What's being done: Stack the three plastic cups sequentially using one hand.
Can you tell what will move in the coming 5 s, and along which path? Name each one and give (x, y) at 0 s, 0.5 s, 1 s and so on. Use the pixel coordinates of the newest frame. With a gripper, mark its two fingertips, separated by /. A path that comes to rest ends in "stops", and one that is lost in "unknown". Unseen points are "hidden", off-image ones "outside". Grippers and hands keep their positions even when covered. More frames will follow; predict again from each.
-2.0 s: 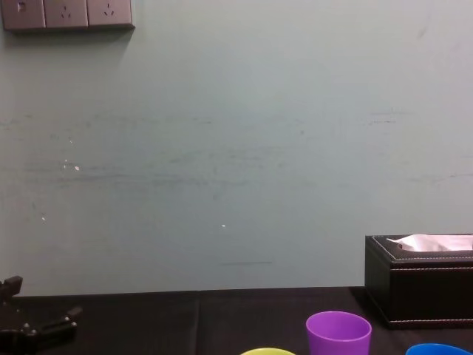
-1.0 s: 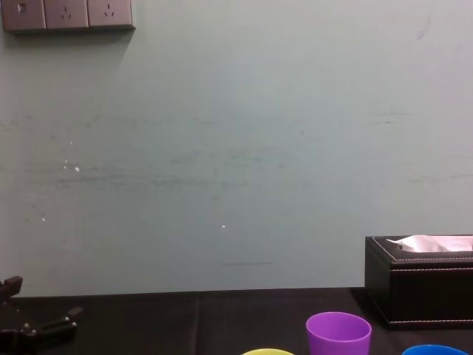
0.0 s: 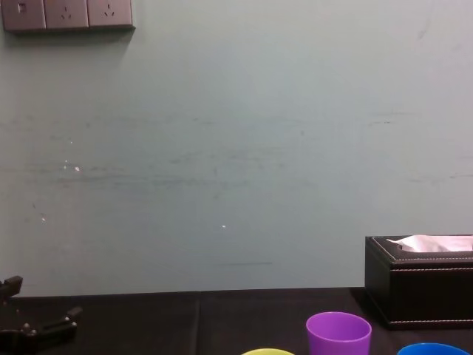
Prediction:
blue plastic cup: (433, 350) (434, 350) (414, 319) (393, 289) (373, 267) (354, 277) (342, 285) (340, 293) (341, 301) (340, 339) (340, 339)
right gripper: outside outside outside outside (339, 269)/(380, 261) (321, 280)/(359, 271) (310, 288)/(346, 278) (307, 297)/(344, 287) (308, 306)/(345, 295) (304, 307)/(352, 288) (303, 305)/(353, 285)

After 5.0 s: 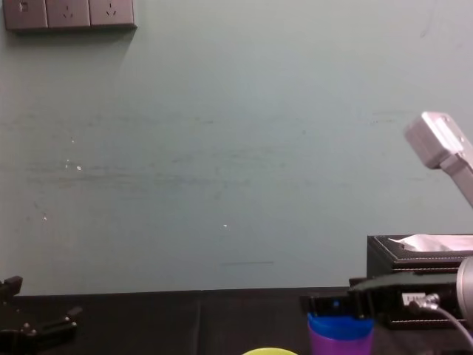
yellow-green plastic cup: (269, 352) (269, 352) (269, 352) (269, 352) (269, 352) (269, 352) (269, 352) (269, 352) (269, 352) (266, 352) (274, 327)
right gripper: (303, 305)/(353, 285) (326, 289)/(377, 272) (367, 317)/(411, 300) outside outside outside outside outside outside outside outside

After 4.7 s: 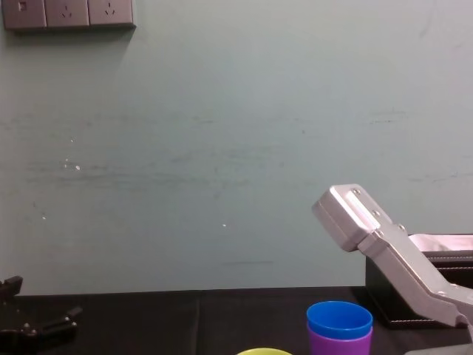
yellow-green plastic cup: (265, 352) (281, 310) (297, 267) (322, 252) (337, 266) (341, 277) (340, 300) (340, 324) (340, 333) stops
right gripper: outside outside (271, 254)/(308, 246) (290, 257)/(327, 248) (306, 268)/(342, 260) (310, 281)/(346, 271) (308, 284)/(350, 271) (305, 287)/(355, 270) (310, 276)/(364, 259) (378, 257)/(438, 236) (442, 318)/(437, 300)

